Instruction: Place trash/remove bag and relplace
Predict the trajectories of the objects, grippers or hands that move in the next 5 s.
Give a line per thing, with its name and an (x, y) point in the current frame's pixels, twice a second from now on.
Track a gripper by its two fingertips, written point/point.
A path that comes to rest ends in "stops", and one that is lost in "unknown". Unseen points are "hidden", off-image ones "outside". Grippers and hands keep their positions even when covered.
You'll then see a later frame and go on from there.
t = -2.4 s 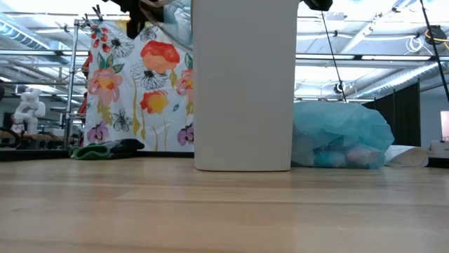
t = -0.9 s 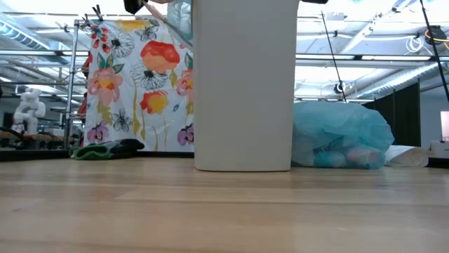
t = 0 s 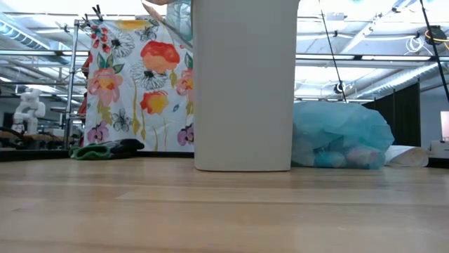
empty light blue bin liner: (216, 20) (216, 20) (216, 20) (216, 20) (220, 18) (229, 14) (238, 12) (244, 10) stops
robot's right gripper: outside outside (263, 11)/(261, 13) (258, 18)/(258, 18) outside outside outside (281, 5)/(281, 5) outside outside outside

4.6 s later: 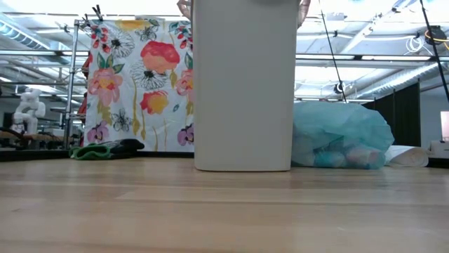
robot's left gripper: outside outside outside outside outside outside outside (178, 23)/(178, 23) (181, 12)/(182, 11) (179, 8)/(180, 3) outside

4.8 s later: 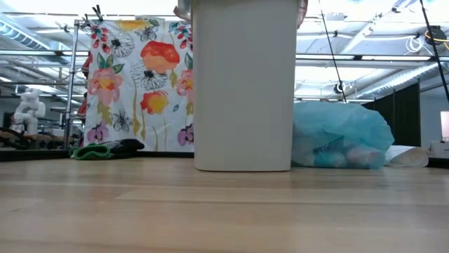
white trash bin: (244, 82) (244, 82) (244, 82) (243, 82) (243, 82) (242, 82) (242, 82) (240, 81) (238, 81) (235, 80) (232, 81)
empty light blue bin liner: (241, 11) (240, 11) (240, 11) (239, 12) (239, 13) (238, 13) (237, 15) (235, 15) (233, 16) (231, 16) (229, 16)
robot's left gripper: outside outside outside (192, 16)/(194, 10) (206, 40)/(207, 33) (203, 36)/(203, 36) (189, 59)/(189, 59) (195, 34)/(195, 34) (201, 26)/(201, 26) (195, 39)/(195, 39) (197, 37)/(197, 37)
robot's right gripper: outside outside outside (289, 8)/(293, 13) (286, 14)/(290, 19) (286, 16)/(290, 20) (282, 14)/(286, 18) stops

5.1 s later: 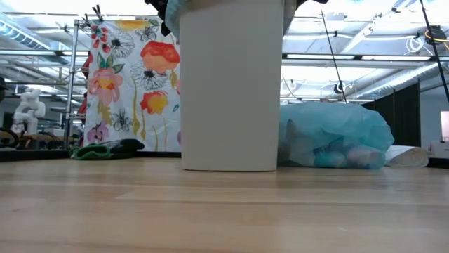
white trash bin: (231, 82) (233, 82) (236, 82) (240, 82) (243, 82) (243, 82) (243, 82) (240, 82) (228, 83) stops
empty light blue bin liner: (229, 15) (230, 17) (232, 18) (235, 19) (238, 19) (238, 18) (238, 18) (236, 20) (232, 21) stops
robot's left gripper: (198, 36)/(198, 36) (197, 39)/(197, 39) (197, 52)/(197, 52) (203, 66)/(203, 66) (194, 55)/(194, 55) (181, 60)/(181, 60) (192, 38)/(192, 38) (199, 48)/(199, 48) (201, 62)/(201, 62) (181, 40)/(181, 40) (165, 32)/(165, 32)
robot's right gripper: (281, 14)/(286, 18) (282, 14)/(286, 19) (282, 16)/(286, 20) (285, 17)/(289, 21) (300, 24)/(305, 26) (326, 59)/(332, 63) (298, 42)/(303, 49) (278, 61)/(283, 68) (283, 75)/(288, 82) (305, 40)/(309, 50) (308, 4)/(311, 18)

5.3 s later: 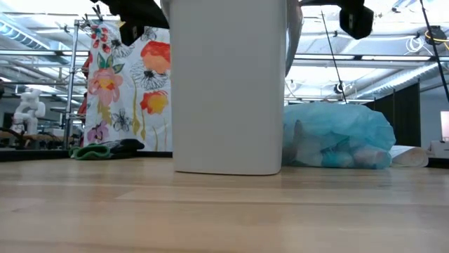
empty light blue bin liner: (232, 21) (232, 26) (232, 31) (234, 28) stops
robot's left gripper: (169, 27)/(169, 27) (174, 35)/(174, 35) (178, 64)/(178, 64) (166, 26)/(166, 26) (170, 33)/(170, 33) (148, 61)/(148, 60) (133, 72)/(133, 72) (113, 114)/(113, 114) (108, 122)/(107, 121) (101, 114)/(99, 113) (100, 108)/(98, 107)
robot's right gripper: outside/(300, 5) (285, 27)/(289, 41) (286, 43)/(292, 57) (318, 12)/(322, 29) (306, 14)/(310, 29) (362, 15)/(358, 36) (388, 19)/(382, 36) (375, 19)/(369, 34) (370, 41)/(364, 54) (374, 43)/(367, 55) (367, 36)/(360, 46)

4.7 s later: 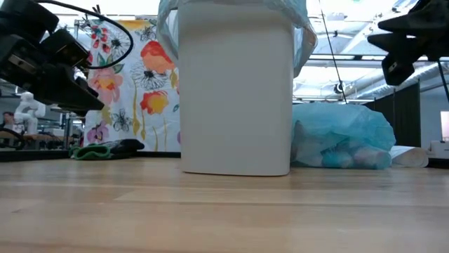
robot's right gripper: (376, 31)/(367, 43) (360, 42)/(355, 51) (354, 44)/(348, 54) (353, 58)/(347, 66) stops

